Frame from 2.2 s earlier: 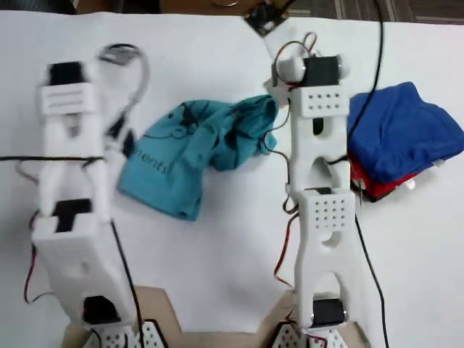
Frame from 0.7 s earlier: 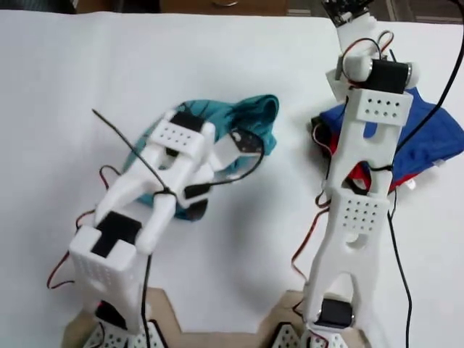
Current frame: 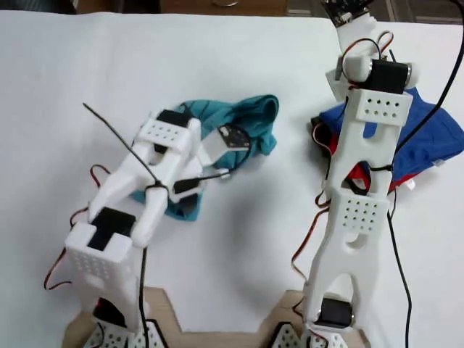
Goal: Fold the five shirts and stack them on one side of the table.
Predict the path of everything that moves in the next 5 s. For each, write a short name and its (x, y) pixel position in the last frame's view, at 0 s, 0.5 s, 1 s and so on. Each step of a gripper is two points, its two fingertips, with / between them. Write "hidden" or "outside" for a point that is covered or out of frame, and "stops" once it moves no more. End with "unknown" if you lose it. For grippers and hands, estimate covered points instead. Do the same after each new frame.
teal shirt: (193, 149) (193, 149) (193, 149) (193, 149) (193, 148) (191, 148) (183, 150) (174, 152) (146, 153) (138, 155) (136, 157)
left gripper: (184, 210)/(165, 187) (180, 202)/(158, 180) (184, 208)/(164, 187) (188, 214)/(169, 193) (188, 211)/(174, 196) (173, 192)/(167, 187) (123, 159)/(119, 153) (74, 126)/(71, 119) (38, 123)/(37, 115) (34, 122)/(32, 115) (32, 122)/(30, 115)
right gripper: (341, 99)/(352, 96) (341, 99)/(352, 96) (341, 99)/(352, 96) (341, 99)/(352, 96) (341, 99)/(352, 96) (335, 100)/(347, 96) (307, 105)/(319, 100) (278, 110)/(291, 104) (206, 140)/(221, 129) (169, 158)/(184, 146) (158, 169)/(173, 157)

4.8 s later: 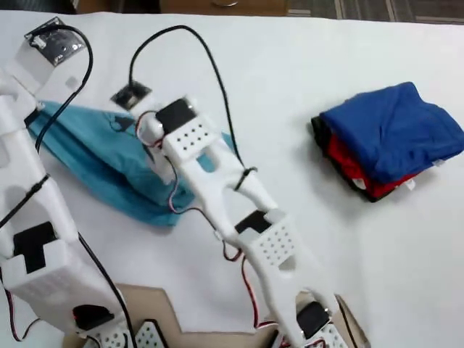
teal shirt: (136, 157) (136, 157) (142, 147) (145, 142) stops
right gripper: (158, 165)/(174, 152) (157, 175)/(171, 164) (192, 145)/(207, 139) (197, 135)/(213, 128) (165, 156)/(181, 144) (166, 154)/(182, 142) (188, 138)/(205, 128) (210, 122)/(227, 113) (212, 120)/(229, 110) (200, 126)/(218, 115) (188, 132)/(206, 120)

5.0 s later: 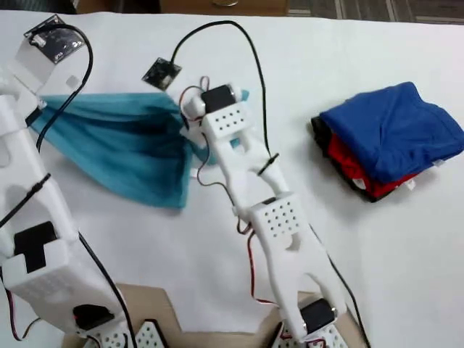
teal shirt: (146, 141) (146, 141) (146, 141) (146, 141) (152, 139) (152, 136) (150, 133) (144, 137) (132, 152) (132, 160) (136, 164)
left gripper: (33, 121)/(31, 114) (33, 121)/(31, 114) (33, 121)/(31, 114) (33, 121)/(31, 114) (43, 116)/(41, 108) (37, 102)/(33, 95) (26, 85)/(21, 79) (31, 69)/(24, 63) (59, 54)/(53, 46) (102, 38)/(97, 29) (81, 51)/(76, 44)
right gripper: (188, 132)/(206, 120) (188, 130)/(204, 120) (199, 128)/(212, 119) (213, 116)/(220, 112) (218, 85)/(225, 81) (242, 68)/(249, 65) (270, 55)/(278, 51) (287, 55)/(297, 51) (288, 74)/(300, 70) (275, 108)/(290, 101) (210, 141)/(226, 130)

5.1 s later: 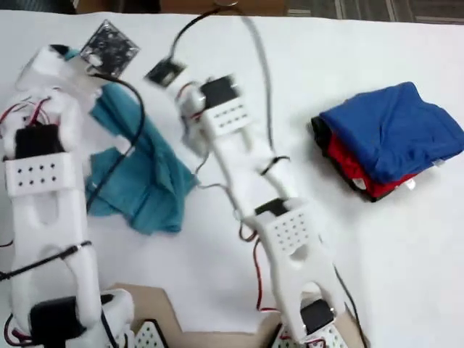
teal shirt: (136, 165) (126, 164) (125, 164) (121, 163) (120, 162) (120, 161) (121, 161) (123, 160) (127, 158) (130, 156) (130, 156)
left gripper: (72, 56)/(67, 49) (51, 64)/(46, 57) (47, 63)/(42, 57) (33, 65)/(29, 58) (30, 65)/(25, 58) stops
right gripper: (196, 146)/(212, 135) (149, 170)/(165, 157) (147, 168)/(163, 155) (128, 179)/(144, 166) (127, 179)/(143, 167) (133, 177)/(148, 165) (141, 178)/(154, 167) (152, 173)/(163, 164) (170, 152)/(179, 146) (184, 136)/(195, 129) (187, 138)/(202, 130)

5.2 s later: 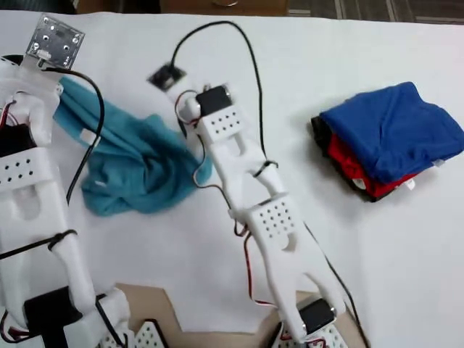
teal shirt: (130, 156) (130, 156) (130, 156) (130, 156) (131, 154) (140, 152) (143, 154) (143, 154) (142, 153) (142, 151) (148, 145)
left gripper: (29, 65)/(24, 58) (29, 65)/(24, 58) (29, 65)/(24, 58) (30, 66)/(25, 59) (32, 65)/(27, 58) (38, 73)/(32, 66) (55, 83)/(49, 75) stops
right gripper: (188, 139)/(204, 130) (175, 147)/(191, 138) (162, 155)/(177, 145) (171, 154)/(181, 145) (183, 146)/(191, 141) (212, 122)/(225, 115) (210, 122)/(226, 113) (190, 141)/(206, 130) (190, 143)/(203, 134) (190, 145)/(199, 138) (201, 131)/(208, 126)

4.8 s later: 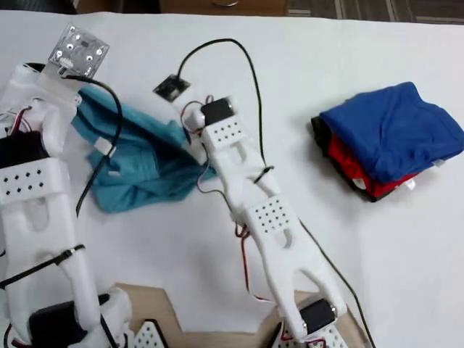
teal shirt: (141, 150) (159, 137) (166, 121) (173, 101) (173, 98) (182, 102) (178, 123) (179, 133) (169, 106) (166, 89) (184, 98)
left gripper: (52, 75)/(46, 68) (57, 85)/(51, 78) (59, 88)/(53, 80) (46, 74)/(39, 67) (29, 56)/(22, 50) (25, 49)/(18, 42) (36, 61)/(29, 54) (52, 86)/(46, 78) (29, 57)/(22, 50) (12, 44)/(6, 37) outside
right gripper: (190, 146)/(197, 141) (218, 109)/(225, 104) (234, 72)/(242, 68) (270, 43)/(279, 38) (287, 25)/(297, 19) (301, 22)/(312, 16) (283, 30)/(293, 25) (257, 57)/(265, 52) (264, 23)/(274, 19) (294, 13)/(306, 8) (337, 19)/(354, 11)

